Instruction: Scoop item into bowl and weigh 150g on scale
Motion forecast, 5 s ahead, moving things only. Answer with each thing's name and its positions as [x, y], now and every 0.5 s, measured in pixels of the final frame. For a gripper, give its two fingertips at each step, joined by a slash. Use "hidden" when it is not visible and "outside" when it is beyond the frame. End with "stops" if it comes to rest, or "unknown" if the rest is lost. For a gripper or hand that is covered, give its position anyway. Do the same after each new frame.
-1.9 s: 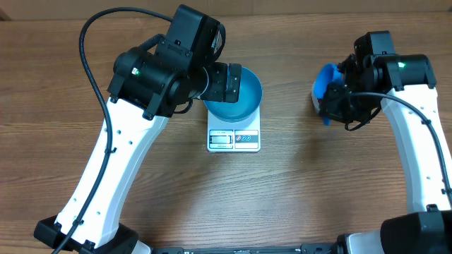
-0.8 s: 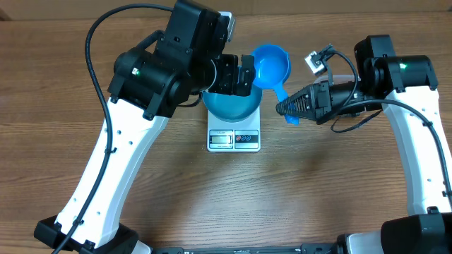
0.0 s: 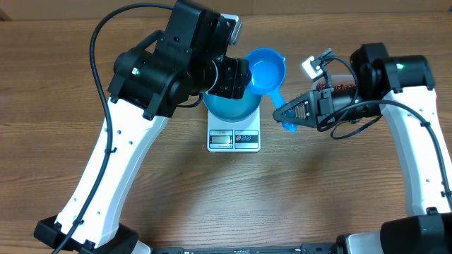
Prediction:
blue measuring scoop: [268, 78] [261, 80] [259, 81] [258, 82] [256, 81] [242, 64] [223, 44] [223, 39] [229, 41] [235, 43] [240, 45]
robot's left gripper: [223, 71]/[250, 77] [231, 75]/[247, 78] [237, 76]/[244, 78] [239, 75]/[240, 75] [237, 75]/[237, 75] [218, 62]/[219, 62] [202, 49]/[202, 49] [202, 53]/[202, 52] [215, 58]/[215, 58] [222, 61]/[222, 61] [226, 62]/[226, 62]
robot's right gripper: [276, 117]/[276, 117] [269, 121]/[269, 121] [269, 120]/[269, 120] [268, 122]/[268, 122] [267, 118]/[267, 117] [265, 97]/[265, 93] [262, 66]/[265, 66] [262, 50]/[265, 50] stops

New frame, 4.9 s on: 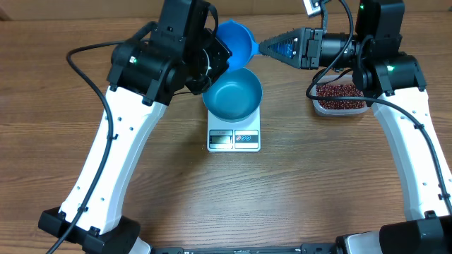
blue measuring scoop: [240, 45] [239, 44] [240, 44] [240, 44] [240, 44] [241, 44] [245, 44] [259, 49] [284, 61] [313, 74] [342, 88]
robot's left gripper: [225, 62]/[225, 62] [226, 60]/[227, 59] [226, 59]/[226, 59] [226, 61]/[226, 61] [218, 69]/[233, 51] [209, 75]/[237, 42] [201, 61]/[230, 29] [206, 55]/[240, 33] [191, 59]/[230, 49] [176, 62]/[216, 56] [175, 62]/[216, 57]
robot's right gripper: [263, 48]/[264, 48] [263, 49]/[264, 49] [263, 49]/[263, 49] [263, 49]/[263, 49] [263, 49]/[263, 49] [263, 49]/[263, 49] [266, 48]/[266, 48] [275, 52]/[275, 52] [300, 62]/[300, 62] [347, 70]/[347, 70] [354, 78]/[354, 78]

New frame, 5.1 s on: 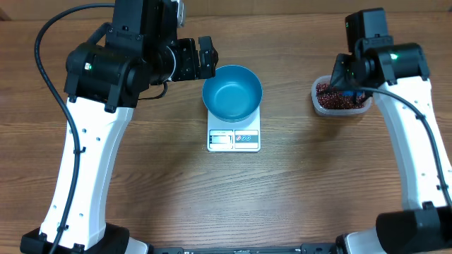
blue measuring scoop: [348, 91] [359, 89] [362, 90] [360, 93] [357, 95] [356, 95] [354, 94] [351, 94] [348, 94] [345, 95] [339, 95]
robot's right gripper: [352, 79]/[352, 79] [365, 82]/[365, 82] [359, 85]/[359, 85] [357, 87]/[357, 87] [354, 90]/[354, 90] [352, 90]/[352, 90] [350, 93]/[350, 93] [346, 95]/[346, 95] [342, 96]/[342, 96] [337, 97]/[337, 97] [330, 97]/[330, 97]

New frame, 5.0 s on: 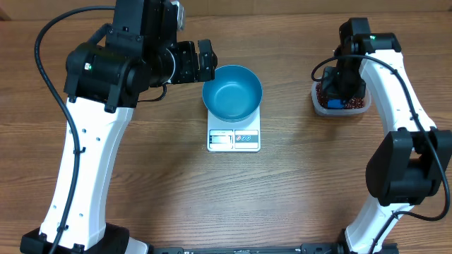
robot's right gripper: [330, 97]/[330, 97] [333, 98]/[333, 98] [336, 101]/[336, 101] [334, 107]/[334, 107] [339, 107]/[339, 107] [337, 107]/[337, 107] [335, 105]/[335, 105] [340, 105]/[340, 105] [338, 103]/[338, 103] stops

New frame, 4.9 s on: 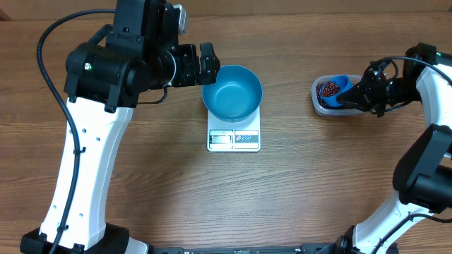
blue measuring scoop: [340, 92] [350, 93] [350, 88] [349, 80] [349, 78] [350, 76] [349, 77] [349, 78] stops
robot's left gripper: [178, 70]/[218, 65] [178, 70]/[218, 65] [178, 70]/[218, 65] [180, 70]/[220, 66] [183, 74]/[223, 72] [215, 97]/[235, 100] [232, 119]/[232, 119] [235, 127]/[236, 127] [244, 124]/[244, 124] [240, 128]/[240, 129] [241, 135]/[241, 135]
robot's right gripper: [338, 100]/[338, 100] [351, 102]/[351, 102] [354, 101]/[354, 101] [353, 95]/[353, 95] [352, 92]/[352, 92] [352, 92]/[352, 92] [352, 92]/[352, 92] [352, 94]/[352, 94] stops

